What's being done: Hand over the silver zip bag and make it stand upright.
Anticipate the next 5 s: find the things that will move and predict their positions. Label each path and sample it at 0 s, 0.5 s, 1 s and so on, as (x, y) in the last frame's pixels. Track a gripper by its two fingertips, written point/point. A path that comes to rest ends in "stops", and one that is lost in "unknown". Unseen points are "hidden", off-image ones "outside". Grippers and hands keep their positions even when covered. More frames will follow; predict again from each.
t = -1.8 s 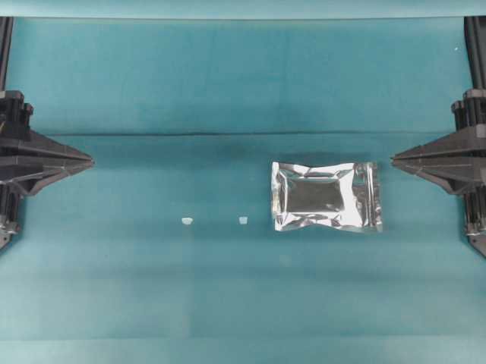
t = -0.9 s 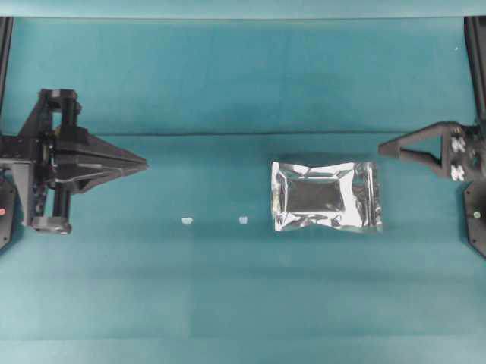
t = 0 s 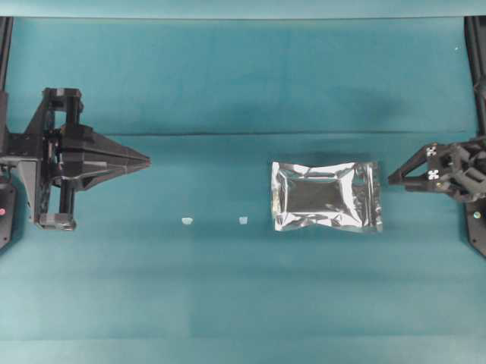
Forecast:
silver zip bag: (327, 196) (327, 196) (327, 196) (327, 196) (326, 197) (323, 197) (326, 187) (330, 177) (335, 181) (312, 194) (278, 195)
robot's left gripper: (150, 159)/(150, 159) (150, 154)/(150, 154) (150, 153)/(150, 153) (150, 153)/(150, 153) (150, 153)/(150, 153) (150, 153)/(150, 153) (150, 153)/(150, 153) (149, 153)/(149, 153) (149, 153)/(149, 153) (148, 152)/(148, 152) (141, 155)/(141, 155)
robot's right gripper: (389, 175)/(412, 185) (371, 182)/(400, 190) (367, 181)/(397, 189) (351, 186)/(383, 192) (342, 187)/(373, 192) (357, 195)/(366, 196) (353, 193)/(357, 193) (348, 172)/(351, 169) (355, 173)/(357, 169) (327, 187)/(327, 181) (285, 182)/(285, 175)

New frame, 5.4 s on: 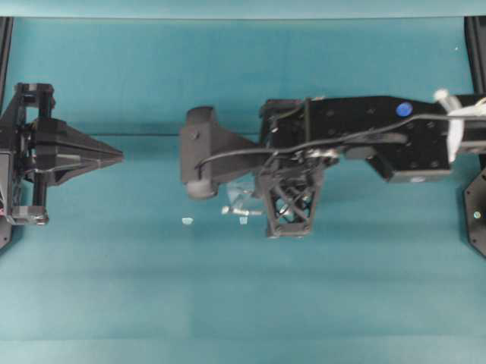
silver zip bag: (257, 199) (247, 202) (242, 204) stops
robot's left gripper: (123, 155)/(123, 155) (121, 157)/(121, 157) (119, 156)/(119, 156) (120, 148)/(121, 171) (145, 147)/(147, 193) (183, 183)/(182, 229) (204, 180)/(208, 223) (231, 182)/(237, 224) (248, 177)/(255, 217) (253, 179)/(261, 216) (254, 199)/(256, 214)
robot's right gripper: (266, 187)/(266, 180) (255, 187)/(255, 180) (249, 189)/(249, 183) (247, 191)/(246, 185) stops

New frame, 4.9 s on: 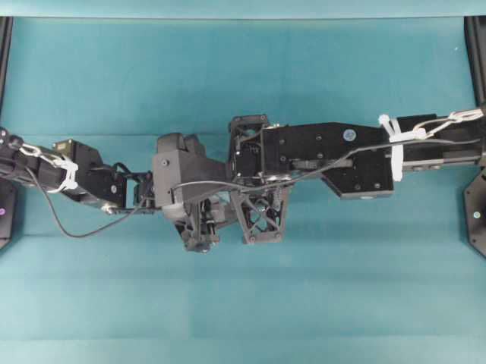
robot's left gripper: (254, 195)/(257, 214) (253, 202)/(255, 216) (249, 205)/(251, 220) stops
robot's right gripper: (244, 192)/(243, 186) (243, 190)/(243, 184) (247, 213)/(245, 189) (257, 219)/(253, 165) (276, 199)/(275, 139) (308, 201)/(309, 139) (321, 205)/(322, 143) (346, 208)/(346, 148) stops

